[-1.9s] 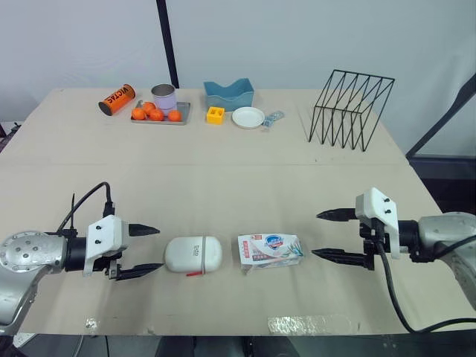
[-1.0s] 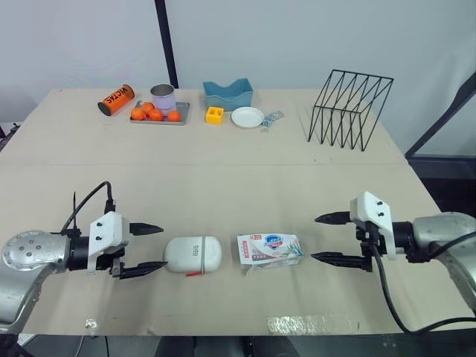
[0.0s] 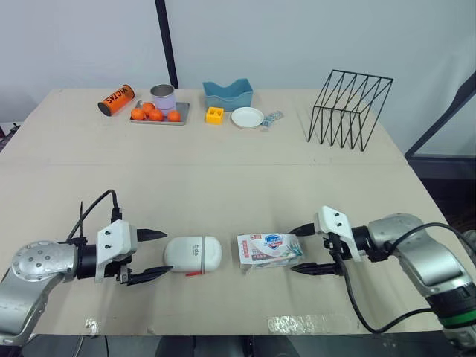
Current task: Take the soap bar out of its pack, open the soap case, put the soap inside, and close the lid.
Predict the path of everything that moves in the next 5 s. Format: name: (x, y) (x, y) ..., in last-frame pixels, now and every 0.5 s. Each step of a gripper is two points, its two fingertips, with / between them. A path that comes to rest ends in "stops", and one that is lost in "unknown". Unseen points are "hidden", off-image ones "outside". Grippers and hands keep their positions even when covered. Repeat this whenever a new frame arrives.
white printed soap pack: (270, 251) (269, 249) (269, 249) (268, 248) (303, 219) (313, 230) (322, 242) (349, 201) (365, 179) (365, 184) (366, 189)
pink soap bar: hidden hidden hidden (262, 251) (293, 221) (287, 238) (280, 256) stops
right gripper: (287, 234)/(290, 268) (286, 235)/(285, 265) (286, 237)/(284, 265) (286, 239)/(284, 257) (321, 218)/(318, 231) (333, 226)/(329, 242) (344, 234)/(341, 252) (365, 206)/(362, 216) (368, 191)/(365, 201) (342, 195)/(341, 218) (316, 199)/(317, 235)

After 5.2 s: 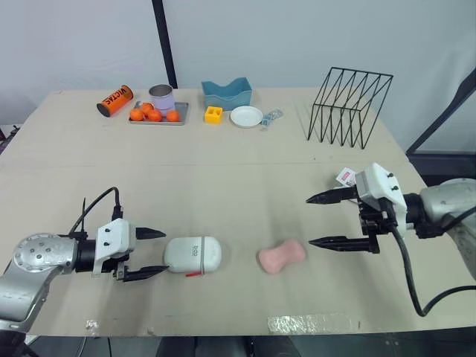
white soap case body with red strap: (187, 255) (187, 255) (192, 255) (195, 254) (195, 254) (196, 253) (198, 251) (199, 249) (184, 253) (175, 255) (175, 254)
white soap case lid: (212, 254) (212, 254) (217, 255) (220, 255) (220, 255) (221, 256) (223, 252) (225, 248) (210, 251) (202, 253) (202, 254)
left gripper: (166, 235)/(170, 266) (169, 236)/(172, 268) (176, 238)/(177, 269) (181, 237)/(181, 269) (184, 233)/(182, 269) (193, 233)/(190, 269) (194, 234)/(191, 267) (193, 234)/(190, 266) (179, 235)/(176, 271) (172, 236)/(168, 274) (175, 236)/(172, 272)
right gripper: (306, 201)/(308, 242) (293, 205)/(293, 244) (285, 212)/(284, 250) (283, 216)/(281, 254) (283, 216)/(280, 254) (288, 218)/(284, 256) (289, 216)/(284, 255) (289, 213)/(284, 252) (285, 213)/(281, 251) stops

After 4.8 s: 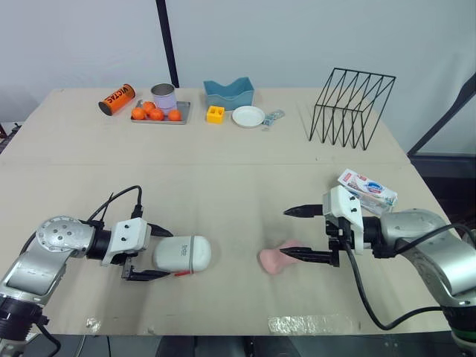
white soap case body with red strap: (175, 254) (176, 254) (178, 248) (181, 243) (189, 235) (196, 237) (201, 240) (202, 242) (195, 252) stops
white soap case lid: (202, 254) (202, 254) (204, 247) (208, 242) (217, 232) (224, 234) (229, 238) (238, 238) (267, 234) (332, 242) (374, 249)
left gripper: (174, 236)/(170, 273) (176, 237)/(173, 271) (177, 231)/(176, 265) (180, 226)/(180, 261) (187, 217)/(190, 254) (194, 220)/(197, 256) (200, 222)/(201, 259) (200, 224)/(201, 262) (193, 233)/(193, 271) (187, 235)/(187, 272) (190, 234)/(189, 271)
right gripper: (283, 213)/(279, 249) (284, 212)/(280, 249) (284, 213)/(280, 249) (289, 213)/(284, 245) (244, 233)/(248, 240) (222, 234)/(227, 239) (218, 235)/(224, 241) (227, 236)/(231, 242) (256, 232)/(259, 237) (319, 239)/(321, 244) (361, 241)/(365, 246)

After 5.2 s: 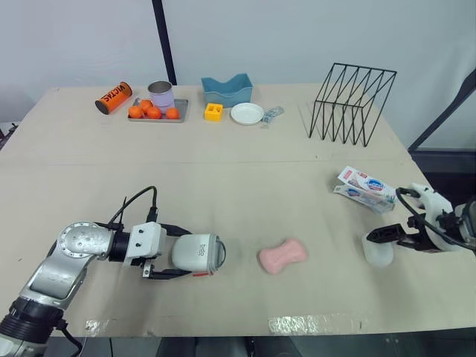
white soap case body with red strap: (196, 253) (191, 251) (183, 246) (183, 247) (196, 249) (202, 250) (203, 251) (204, 251) (186, 255) (166, 259) (155, 259)
grey ribbed soap tray: (201, 253) (197, 251) (188, 246) (189, 247) (202, 250) (213, 252) (223, 254) (232, 257) stops
left gripper: (193, 234)/(192, 271) (189, 233)/(188, 270) (180, 228)/(181, 263) (181, 229)/(180, 265) (195, 231)/(191, 266) (201, 233)/(196, 267) (203, 234)/(198, 267) (204, 235)/(199, 268) (186, 238)/(181, 272) (164, 241)/(161, 277) (152, 241)/(150, 279)
right gripper: (366, 238)/(372, 243) (379, 212)/(364, 237) (287, 200)/(282, 234) (275, 211)/(271, 246) (267, 218)/(263, 253) (264, 221)/(260, 256) (264, 222)/(260, 257) (263, 223)/(260, 258) (263, 223)/(260, 258) (262, 222)/(260, 257) (260, 219)/(258, 255)

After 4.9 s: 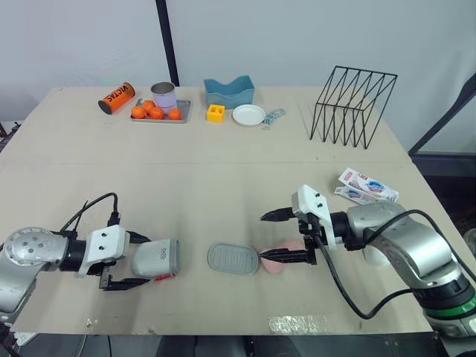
pink soap bar: (283, 257) (283, 257) (283, 257) (283, 257) (283, 257) (283, 257) (282, 255) (269, 239) (242, 244) (229, 251) (229, 256)
left gripper: (152, 242)/(150, 280) (152, 239)/(150, 277) (145, 227)/(145, 269) (181, 200)/(187, 242) (184, 232)/(181, 280) (189, 242)/(183, 291) (188, 238)/(185, 286) (185, 238)/(183, 285) (177, 239)/(176, 285) (173, 240)/(173, 286) (172, 240)/(171, 287)
right gripper: (260, 219)/(258, 255) (260, 219)/(259, 255) (260, 219)/(259, 256) (271, 205)/(269, 239) (284, 223)/(289, 263) (276, 238)/(284, 275) (277, 245)/(280, 266) (266, 231)/(268, 252) (238, 235)/(240, 257) (225, 241)/(227, 263) (223, 242)/(224, 273)

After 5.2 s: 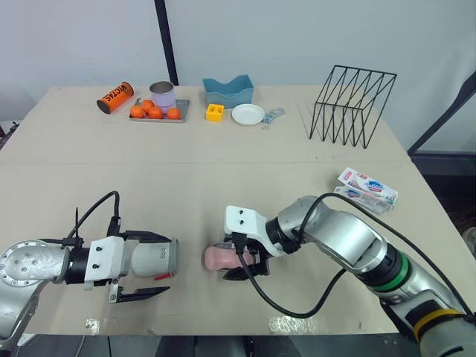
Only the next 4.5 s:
left gripper: (172, 240)/(170, 287) (162, 238)/(160, 283) (153, 235)/(150, 280) (153, 238)/(150, 280) (154, 240)/(150, 280) (154, 241)/(150, 280) (157, 240)/(153, 279) (159, 240)/(156, 277) (161, 241)/(158, 278) (162, 242)/(160, 280)
right gripper: (222, 242)/(222, 277) (231, 241)/(231, 277) (241, 240)/(240, 277) (240, 236)/(240, 274) (235, 232)/(238, 274) (231, 231)/(235, 275) (233, 231)/(236, 276) (233, 235)/(236, 278) (231, 238)/(232, 277) (229, 241)/(229, 276)

